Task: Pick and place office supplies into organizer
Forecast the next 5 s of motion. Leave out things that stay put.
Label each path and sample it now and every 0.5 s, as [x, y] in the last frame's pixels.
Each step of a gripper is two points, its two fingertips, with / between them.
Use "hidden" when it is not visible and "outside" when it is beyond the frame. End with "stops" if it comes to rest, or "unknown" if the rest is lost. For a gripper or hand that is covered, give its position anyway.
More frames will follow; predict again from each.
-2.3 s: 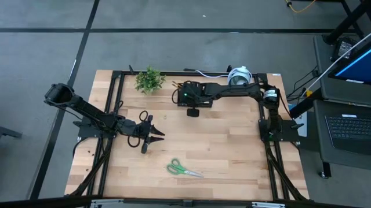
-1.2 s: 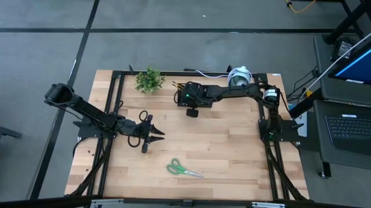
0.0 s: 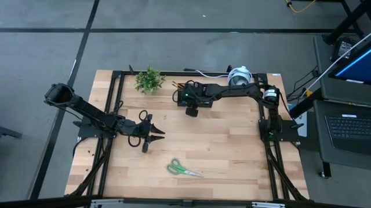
robot's left gripper: [165, 134]/[165, 137] [165, 129]/[165, 132] [165, 122]/[166, 127] [170, 118]/[173, 121] [164, 118]/[168, 121] [162, 116]/[166, 118] stops
robot's right gripper: [188, 103]/[189, 99] [188, 107]/[188, 107] [192, 118]/[192, 118] [198, 120]/[198, 120] [198, 120]/[199, 119] [198, 123]/[198, 122] stops

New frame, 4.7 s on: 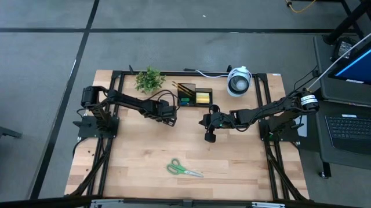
robot's left gripper: [162, 117]/[166, 119] [162, 117]/[165, 119] [163, 117]/[165, 119] [164, 118]/[165, 119] [170, 116]/[171, 118] [182, 108]/[183, 110] [184, 101]/[185, 103] [183, 100]/[184, 101] [182, 99]/[184, 102] [185, 101]/[187, 104] [178, 109]/[179, 110]

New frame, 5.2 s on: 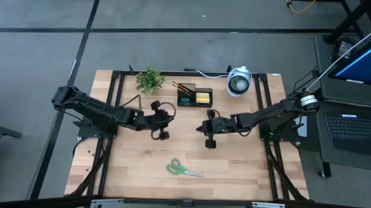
robot's left gripper: [174, 116]/[174, 118] [165, 126]/[165, 127] [154, 125]/[154, 125] [147, 123]/[147, 123] [148, 125]/[148, 125] stops
robot's right gripper: [196, 130]/[196, 129] [190, 143]/[190, 143] [178, 150]/[177, 150] [175, 150]/[175, 150] [176, 165]/[175, 165] [174, 172]/[174, 172] [173, 171]/[173, 166] [173, 170]/[174, 163] [175, 169]/[175, 163] [178, 167]/[178, 163] [177, 164]/[177, 161]

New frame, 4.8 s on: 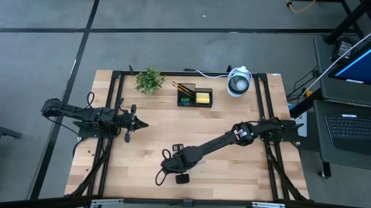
green-handled scissors: [183, 162] hidden hidden hidden hidden hidden [182, 129] [187, 103] [190, 83] [185, 79] [185, 82]
robot's right gripper: [177, 167]/[177, 162] [176, 163]/[176, 160] [172, 158]/[171, 155] [169, 150]/[169, 146] [173, 149]/[173, 145] [172, 146]/[173, 142] [179, 131]/[180, 127] [186, 102]/[188, 99] [189, 81]/[190, 78] [184, 78]/[185, 75] [183, 82]/[185, 79]

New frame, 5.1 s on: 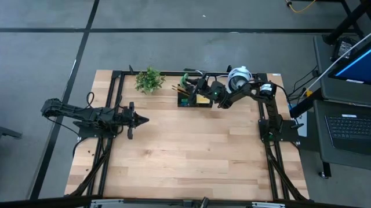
robot's left gripper: [149, 120]/[149, 120] [149, 119]/[149, 120] [149, 119]/[149, 120] [149, 118]/[149, 118] [149, 115]/[149, 115] [146, 110]/[146, 110] [147, 107]/[147, 107] [146, 102]/[146, 102] stops
robot's right gripper: [183, 82]/[185, 79] [183, 83]/[185, 79] [183, 82]/[185, 78] [184, 81]/[184, 81] [195, 95]/[195, 95] [214, 108]/[214, 108] [229, 114]/[229, 114] [231, 118]/[231, 118] [230, 117]/[230, 115] [231, 117]/[231, 115] [236, 120]/[236, 118]

